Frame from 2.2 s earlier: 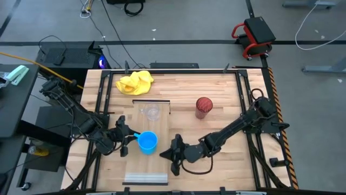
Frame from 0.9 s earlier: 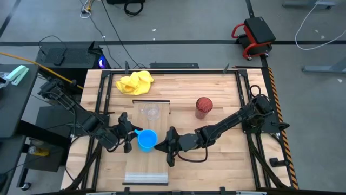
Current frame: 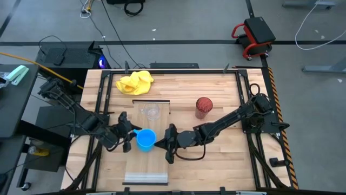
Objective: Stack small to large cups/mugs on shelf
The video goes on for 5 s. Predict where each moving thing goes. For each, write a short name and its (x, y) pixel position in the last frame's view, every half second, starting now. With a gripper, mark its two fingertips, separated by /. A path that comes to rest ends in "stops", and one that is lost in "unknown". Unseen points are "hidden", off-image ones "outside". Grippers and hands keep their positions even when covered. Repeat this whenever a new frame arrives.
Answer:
blue plastic mug: (145, 140) (139, 150) (141, 147) (141, 145) (144, 143) (146, 144) (146, 145) (144, 143) (145, 138) stops
robot's left gripper: (142, 131)/(142, 135) (142, 134)/(142, 138) (143, 130)/(144, 133) (144, 128)/(145, 132) (144, 130)/(144, 134) (143, 135)/(143, 139) (140, 140)/(140, 144) (137, 144)/(137, 148) (137, 144)/(137, 148) (134, 149)/(134, 152) (125, 135)/(125, 137)
robot's right gripper: (153, 139)/(153, 139) (154, 132)/(154, 132) (157, 158)/(157, 158) (142, 161)/(142, 161) (143, 156)/(143, 156) (150, 155)/(150, 154) (153, 152)/(153, 152) (155, 147)/(155, 147) (159, 139)/(159, 139) (162, 138)/(162, 138) (164, 138)/(164, 138)

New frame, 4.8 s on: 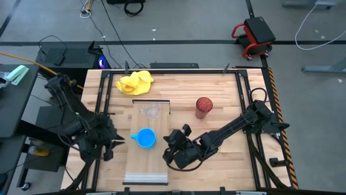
robot's left gripper: (124, 139)/(124, 142) (128, 135)/(129, 138) (131, 137)/(132, 139) (133, 137)/(133, 139) (133, 136)/(134, 139) (133, 136)/(134, 139) (134, 136)/(134, 138) (133, 134)/(134, 137) (132, 133)/(133, 135) (124, 113)/(125, 115) (114, 105)/(115, 107)
robot's right gripper: (164, 137)/(164, 137) (163, 139)/(163, 139) (163, 138)/(163, 138) (163, 139)/(163, 139) (158, 149)/(158, 149) (155, 149)/(155, 149) (154, 147)/(154, 147) (156, 148)/(156, 148) (174, 147)/(174, 147) (200, 109)/(201, 107) (212, 94)/(215, 93)

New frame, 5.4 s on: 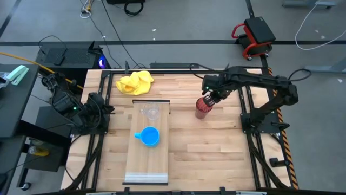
red translucent cup: (203, 108) (204, 107) (203, 108) (203, 107) (203, 106) (202, 106) (202, 108) (203, 114) (203, 154) (189, 164) (185, 157)
robot's right gripper: (215, 99)/(218, 98) (209, 103)/(211, 101) (208, 102)/(210, 100) (210, 103)/(213, 102) (208, 105)/(211, 103) (207, 104)/(210, 102) (209, 103)/(209, 103) (210, 110)/(210, 110) (210, 147)/(210, 147) (197, 156)/(197, 156) (195, 147)/(195, 147)

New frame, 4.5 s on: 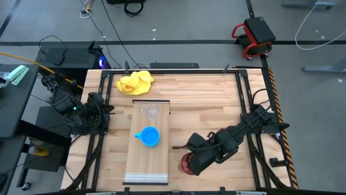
red translucent cup: (189, 164) (185, 157) (187, 157) (192, 157) (191, 155) (192, 151) (206, 148) (222, 151) stops
robot's left gripper: (114, 107)/(114, 108) (114, 108)/(114, 108) (116, 111)/(117, 112) (120, 116)/(120, 118) (120, 120)/(120, 121) (113, 126)/(113, 128) (117, 132)/(117, 133) (118, 132)/(118, 133) (120, 134)/(120, 136) stops
robot's right gripper: (197, 156)/(197, 156) (195, 147)/(195, 147) (194, 150)/(194, 149) (197, 149)/(198, 148) (195, 146)/(195, 146) (194, 142)/(194, 142) (213, 138)/(213, 138) (229, 145)/(229, 145) (228, 146)/(229, 146) (227, 145)/(227, 145) (225, 145)/(226, 144)

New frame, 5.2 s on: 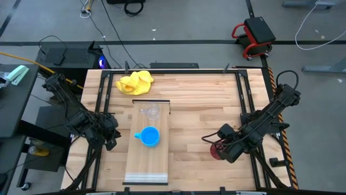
blue plastic mug: (149, 136) (149, 136) (149, 136) (149, 136) (150, 136) (151, 136) (157, 138) (159, 138) (159, 136) (162, 135) (165, 135)
wooden shelf board: (149, 141) (149, 141) (149, 141) (149, 141) (149, 142) (150, 142) (156, 143) (158, 143) (158, 141) (161, 140) (164, 141)
clear mug: (152, 112) (152, 112) (152, 112) (152, 112) (153, 112) (154, 112) (161, 113) (163, 113) (162, 111) (163, 111) (166, 111)
robot's left gripper: (120, 134)/(121, 136) (120, 135)/(121, 137) (121, 135)/(121, 137) (120, 136)/(121, 138) (123, 137)/(124, 139) (129, 137)/(130, 139) (136, 137)/(137, 139) (138, 138)/(138, 140) (138, 137)/(139, 139) (141, 135)/(142, 137) (144, 133)/(144, 136)
robot's right gripper: (225, 146)/(227, 144) (225, 147)/(227, 145) (224, 147)/(226, 145) (224, 147)/(228, 144) (199, 130)/(202, 127) (185, 130)/(187, 129) (181, 133)/(183, 131) (178, 132)/(180, 130) (177, 128)/(179, 127) (179, 127)/(180, 126) (181, 128)/(183, 126)

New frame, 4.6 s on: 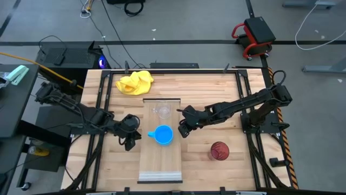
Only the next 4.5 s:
blue plastic mug: (163, 135) (166, 135) (169, 135) (170, 135) (171, 135) (171, 135) (171, 135) (172, 136) stops
wooden shelf board: (161, 140) (164, 141) (168, 141) (168, 141) (169, 141) (169, 141) (169, 141) (170, 141) stops
clear mug: (164, 111) (167, 111) (169, 111) (170, 111) (171, 111) (172, 111) (172, 111) (173, 111) (175, 112) (176, 112)
robot's left gripper: (142, 134)/(142, 136) (146, 134)/(146, 136) (148, 134)/(149, 136) (149, 132)/(150, 134) (149, 130)/(150, 132) (149, 129)/(150, 131) (146, 126)/(147, 128) (149, 130)/(150, 132) (152, 130)/(152, 132) (151, 131)/(152, 133)
robot's right gripper: (179, 128)/(181, 127) (183, 127)/(185, 126) (185, 129)/(187, 128) (185, 130)/(187, 128) (186, 129)/(188, 128) (189, 127)/(190, 126) (192, 125)/(193, 124) (192, 126)/(194, 125) (192, 127)/(194, 125) (194, 124)/(196, 123)

